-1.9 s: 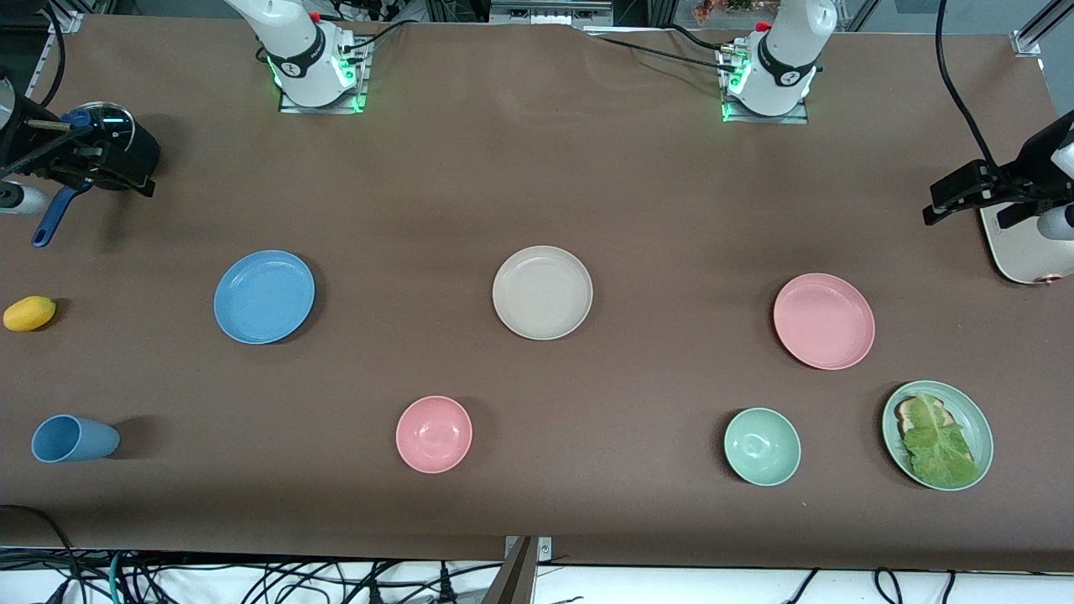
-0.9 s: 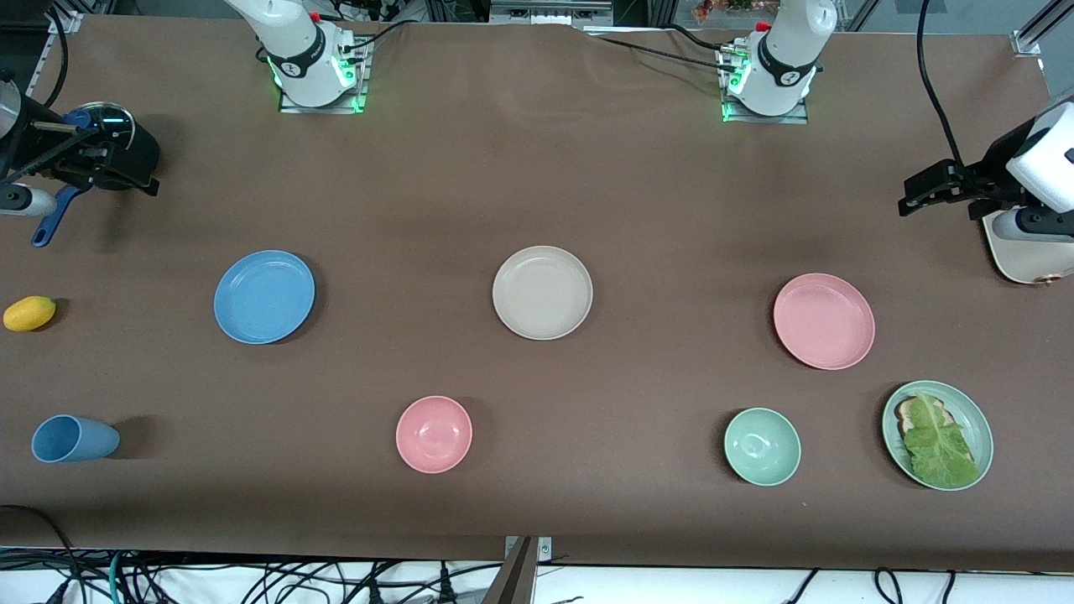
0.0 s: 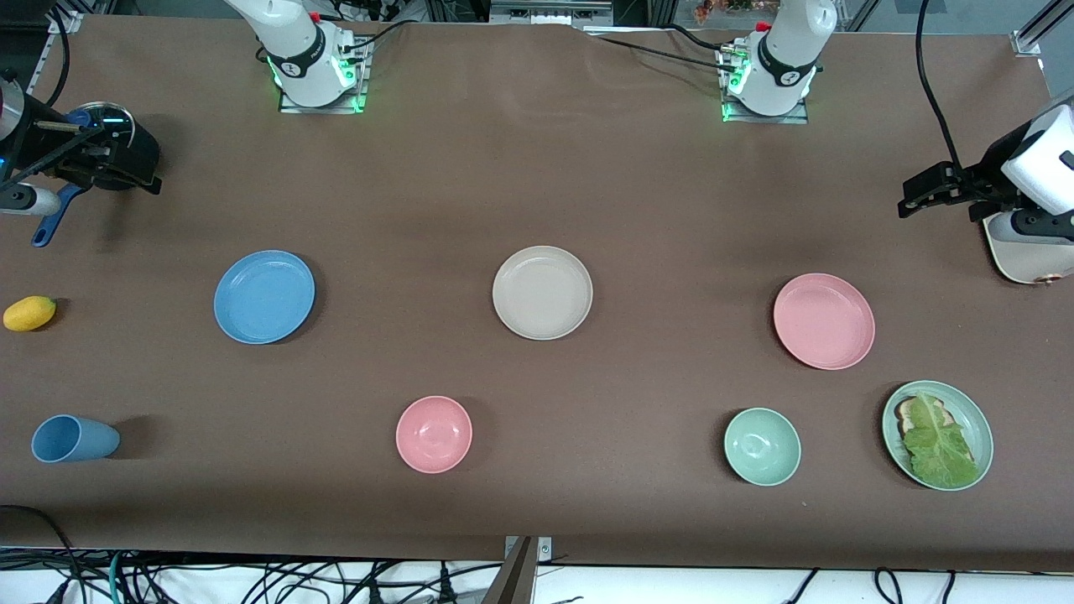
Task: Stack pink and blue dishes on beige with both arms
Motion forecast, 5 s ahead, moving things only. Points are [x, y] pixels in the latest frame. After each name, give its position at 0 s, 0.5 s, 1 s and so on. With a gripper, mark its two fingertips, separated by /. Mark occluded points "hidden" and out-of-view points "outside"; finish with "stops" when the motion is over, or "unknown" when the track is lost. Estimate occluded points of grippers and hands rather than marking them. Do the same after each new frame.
robot's left gripper: [902, 210]/[968, 214] [908, 212]/[974, 216] [954, 226]/[1019, 232] [979, 242]/[1042, 251] [978, 276]/[1029, 287] [937, 319]/[983, 328] [909, 335]/[949, 343] [896, 335]/[924, 336] [871, 333]/[896, 332] [850, 326]/[877, 326] [849, 324]/[867, 323]

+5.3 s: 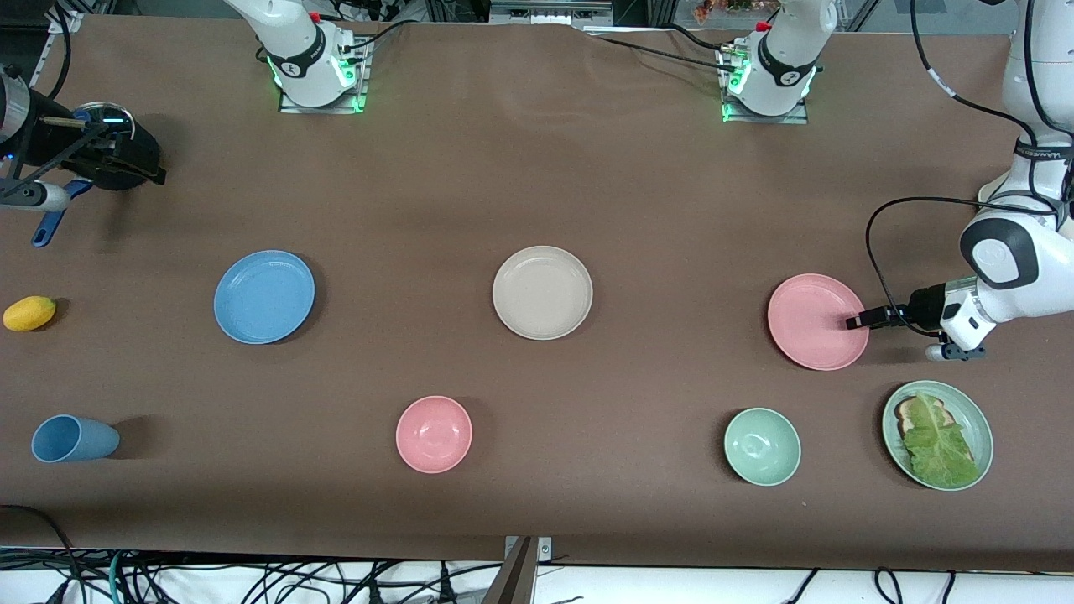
pink plate: [819, 320] [816, 325] [812, 333] [777, 320] [687, 298] [604, 291] [564, 292] [549, 289] stops
robot's left gripper: [848, 324]/[870, 324] [850, 331]/[858, 330] [851, 331]/[853, 331] [833, 311]/[835, 311] [744, 280]/[747, 279] [656, 273]/[659, 273] [606, 273]/[608, 272] [593, 270]/[596, 269] [584, 268]/[586, 268] [584, 272]/[587, 271] [573, 278]/[602, 269]

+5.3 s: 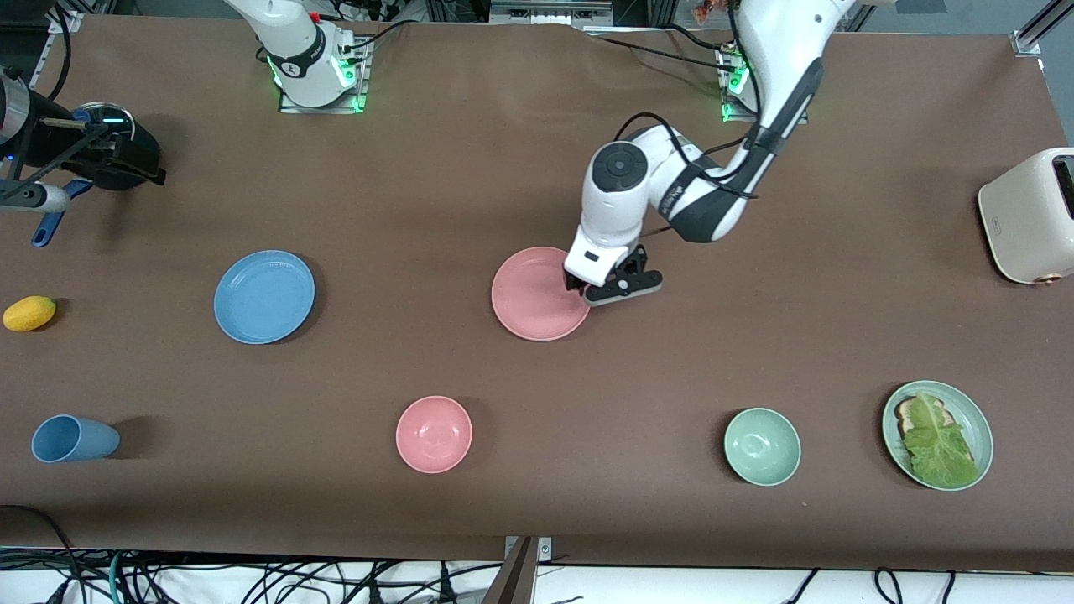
blue plate: [263, 297] [263, 297] [263, 297] [263, 297] [263, 297] [265, 301] [270, 297] [332, 293] [460, 301] [526, 292] [536, 282]
robot's left gripper: [583, 290]/[621, 281] [661, 311]/[710, 311] [764, 312]/[816, 322] [837, 294]/[892, 305] [900, 272]/[960, 278] [909, 240]/[971, 246] [910, 234]/[973, 236] [912, 222]/[978, 223] [906, 214]/[973, 218] stops
robot's right gripper: [97, 173]/[160, 179] [109, 196]/[167, 205] [141, 256]/[189, 268] [196, 280]/[231, 289] [203, 283]/[227, 289] [222, 291]/[223, 292] [224, 294]/[225, 294] [272, 290]/[274, 290] [420, 290]/[422, 290] [483, 277]/[484, 278] [488, 270]/[489, 271]

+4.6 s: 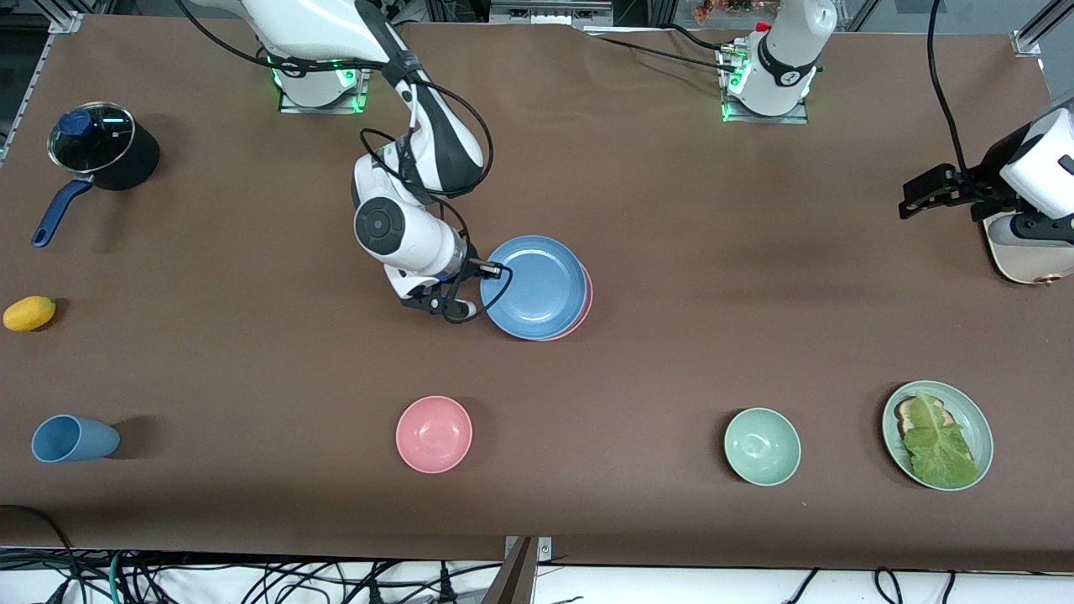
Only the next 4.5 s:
robot's right gripper: [484, 275]/[485, 276] [488, 270]/[489, 270] [487, 272]/[488, 272] [487, 279]/[489, 279] [477, 282]/[502, 285] [358, 288]/[409, 294] [157, 227]/[216, 234] [108, 207]/[173, 213] [90, 209]/[155, 213] [87, 187]/[152, 189]

